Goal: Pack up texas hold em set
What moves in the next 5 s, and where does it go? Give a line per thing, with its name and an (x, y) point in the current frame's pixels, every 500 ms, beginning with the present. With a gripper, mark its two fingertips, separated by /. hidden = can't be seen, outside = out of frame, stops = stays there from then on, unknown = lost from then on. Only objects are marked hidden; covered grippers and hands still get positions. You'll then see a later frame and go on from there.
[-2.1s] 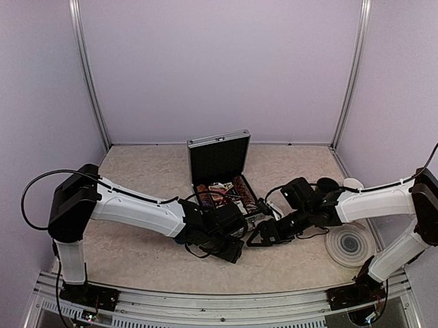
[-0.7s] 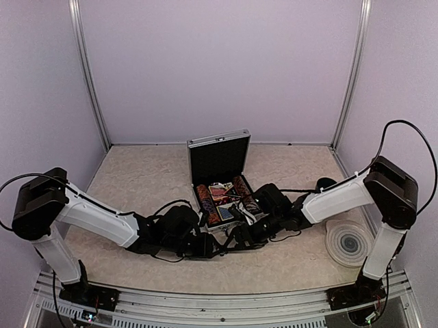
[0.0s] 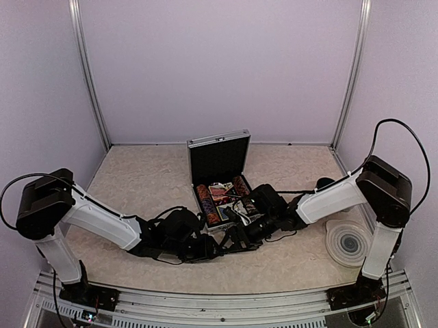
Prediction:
black and white poker chip: (220, 251) (222, 251) (222, 251) (222, 251) (222, 250) (225, 250) (226, 250) (227, 250) (225, 252) (226, 258) (227, 262)
robot's left gripper: (214, 254)/(223, 252) (215, 253)/(224, 250) (215, 253)/(224, 249) (215, 252)/(224, 248) (210, 246)/(219, 242) (218, 251)/(225, 247) (219, 251)/(226, 247) (217, 250)/(224, 247) (217, 251)/(224, 247) (215, 251)/(222, 248) (207, 255)/(219, 251)
robot's right gripper: (218, 251)/(230, 251) (218, 249)/(230, 249) (216, 248)/(228, 249) (214, 247)/(226, 249) (215, 241)/(226, 242) (221, 248)/(233, 249) (218, 246)/(228, 248) (219, 241)/(232, 241) (216, 247)/(229, 247) (213, 247)/(224, 252) (222, 247)/(235, 241)

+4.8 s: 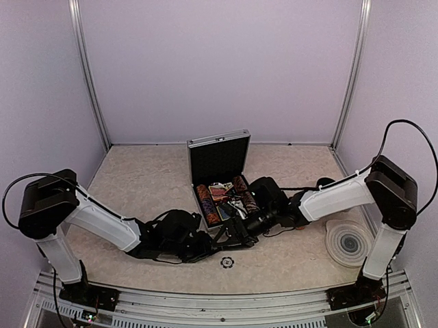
black and white poker chip: (227, 262) (227, 262) (227, 262) hidden (226, 266) (226, 270) (227, 272) hidden hidden (227, 275) (227, 275)
robot's left gripper: (213, 252)/(220, 249) (190, 251)/(210, 243) (172, 239)/(195, 228) (164, 241)/(187, 231) (163, 240)/(185, 229) (163, 241)/(186, 230) (163, 241)/(186, 230) (160, 242)/(184, 233) (156, 241)/(178, 231) (155, 242)/(177, 233) (152, 243)/(174, 234)
robot's right gripper: (213, 245)/(223, 248) (233, 266)/(245, 250) (224, 275)/(234, 254) (221, 271)/(228, 257) (221, 267)/(226, 258) (223, 270)/(230, 256) (222, 271)/(230, 254) (221, 279)/(230, 262) (224, 284)/(232, 266) (227, 280)/(231, 271) (224, 274)/(228, 265)

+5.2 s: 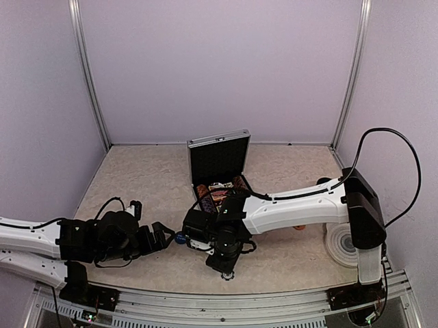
black and white poker chip: (227, 275) hidden hidden (284, 234) (284, 234) (284, 234) (284, 234) (283, 234) hidden (285, 238) (285, 238)
robot's left gripper: (152, 243)/(174, 234) (152, 243)/(174, 234) (151, 242)/(174, 234) (148, 242)/(169, 233) (153, 239)/(177, 235) (186, 212)/(215, 212) (241, 228)/(259, 230) (261, 232)/(273, 233) (266, 241)/(276, 243) (272, 233)/(279, 233) (276, 236)/(279, 236)
robot's right gripper: (220, 270)/(226, 259) (229, 283)/(236, 266) (224, 281)/(229, 268) (218, 274)/(221, 268) (237, 237)/(258, 221) (269, 208)/(287, 207) (273, 220)/(287, 219) (270, 230)/(277, 230) (277, 225)/(287, 225) (286, 235)/(295, 235) (285, 237)/(292, 238)

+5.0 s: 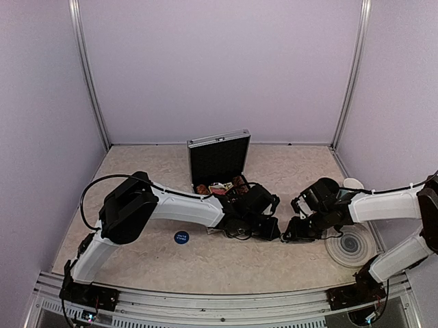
robot's right gripper: (284, 237)/(292, 238) (282, 238)/(289, 239) (284, 227)/(291, 230) (289, 242)/(296, 244) (285, 240)/(291, 243) (289, 239)/(296, 242) (283, 235)/(290, 238) (278, 225)/(284, 229) (285, 233)/(292, 236) (281, 236)/(289, 241) (275, 231)/(282, 236)

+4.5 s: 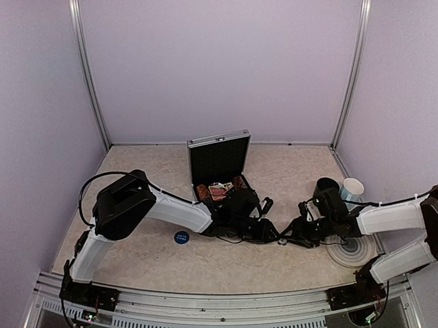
black and white poker chip: (282, 241) (280, 240) (279, 240) (276, 239) (272, 239) (272, 239) (274, 239) (274, 239) (274, 238) hidden hidden
robot's left gripper: (273, 239)/(279, 239) (272, 239)/(277, 239) (271, 240)/(276, 240) (270, 240)/(275, 240) (264, 238)/(269, 238) (264, 237)/(269, 237) (267, 243)/(271, 243) (268, 243)/(272, 243) (269, 244)/(272, 244) (270, 246)/(274, 246) (252, 238)/(272, 239)
robot's right gripper: (281, 236)/(289, 240) (275, 230)/(281, 235) (282, 229)/(291, 234) (277, 236)/(286, 241) (268, 231)/(276, 237) (265, 223)/(272, 227) (288, 242)/(290, 242) (279, 238)/(282, 238) (273, 234)/(276, 234) (265, 234)/(267, 234) (271, 230)/(283, 230)

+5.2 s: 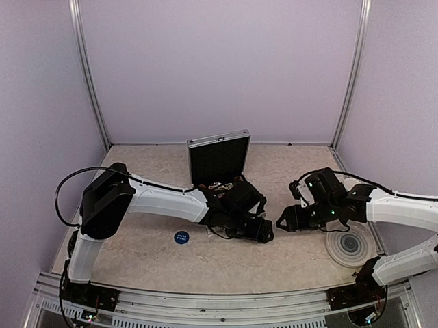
robot's left gripper: (251, 235)/(271, 238) (258, 230)/(276, 234) (259, 231)/(274, 237) (258, 232)/(272, 239) (258, 234)/(268, 240) (258, 237)/(268, 242) (260, 239)/(268, 243) (261, 241)/(273, 248) (260, 242)/(273, 251) (262, 244)/(271, 250) (262, 243)/(270, 249)
robot's right gripper: (277, 224)/(291, 224) (286, 227)/(301, 226) stops

